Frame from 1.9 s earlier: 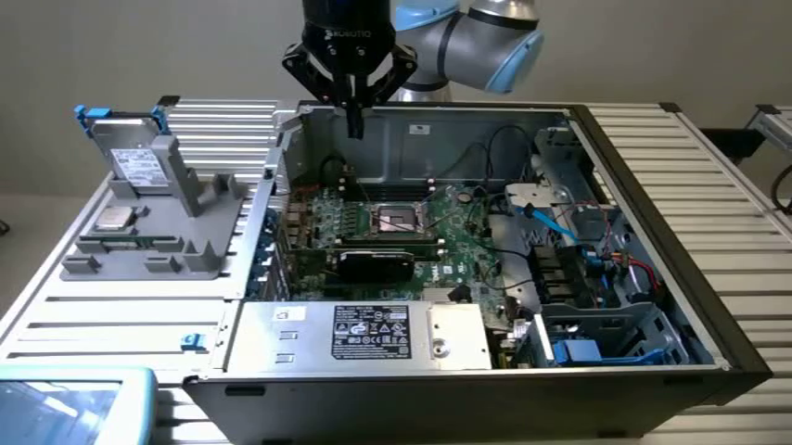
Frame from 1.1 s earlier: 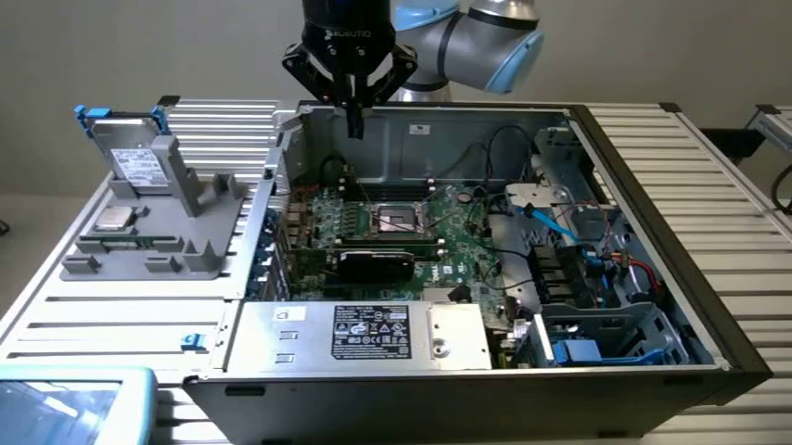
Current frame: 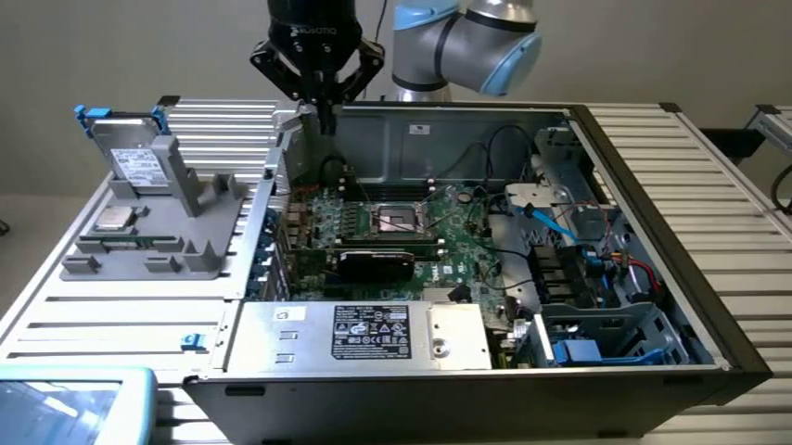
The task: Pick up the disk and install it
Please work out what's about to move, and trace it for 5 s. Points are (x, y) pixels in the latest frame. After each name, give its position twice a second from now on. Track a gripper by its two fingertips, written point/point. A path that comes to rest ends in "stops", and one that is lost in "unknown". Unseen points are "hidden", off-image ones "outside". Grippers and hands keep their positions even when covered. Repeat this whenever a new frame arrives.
gripper: (330, 134)/(329, 134) (312, 132)/(311, 132) (296, 128)/(295, 128) (282, 124)/(281, 124) (268, 119)/(268, 119) (254, 115)/(254, 115) (238, 111)/(238, 111) (220, 109)/(220, 109) (202, 107)/(202, 107) (185, 105)/(184, 105) (168, 103)/(168, 103)

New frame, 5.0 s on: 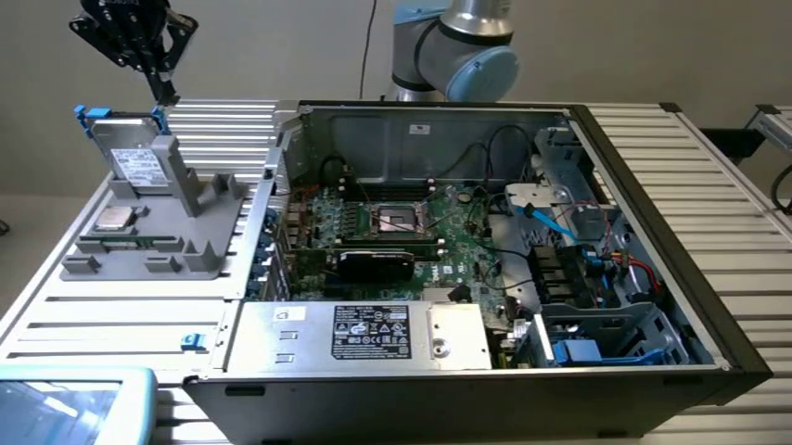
gripper: (168, 103)/(168, 103) (151, 100)/(151, 100) (136, 97)/(136, 97) (123, 94)/(122, 94) (109, 91)/(108, 91) (94, 88)/(94, 88) (91, 87)/(91, 87) stops

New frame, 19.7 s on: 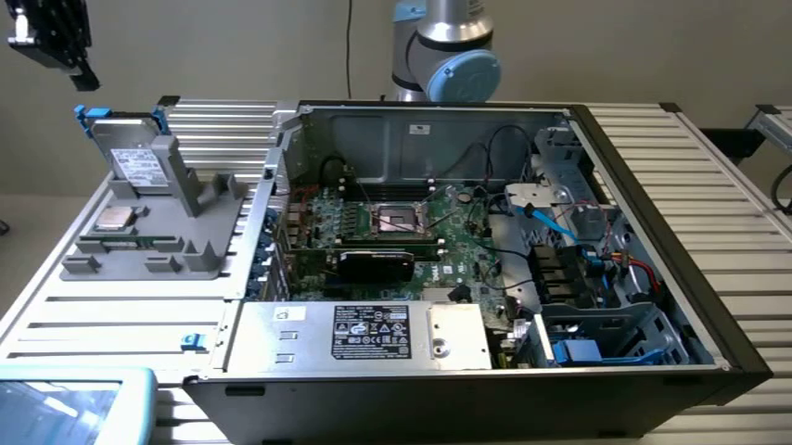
gripper: (91, 95)/(91, 95) (91, 96)/(91, 96) (94, 102)/(94, 102) (97, 108)/(97, 108) (97, 108)/(97, 108) (97, 109)/(98, 107) (95, 112)/(100, 105) (92, 115)/(102, 100) (92, 116)/(103, 101) stops

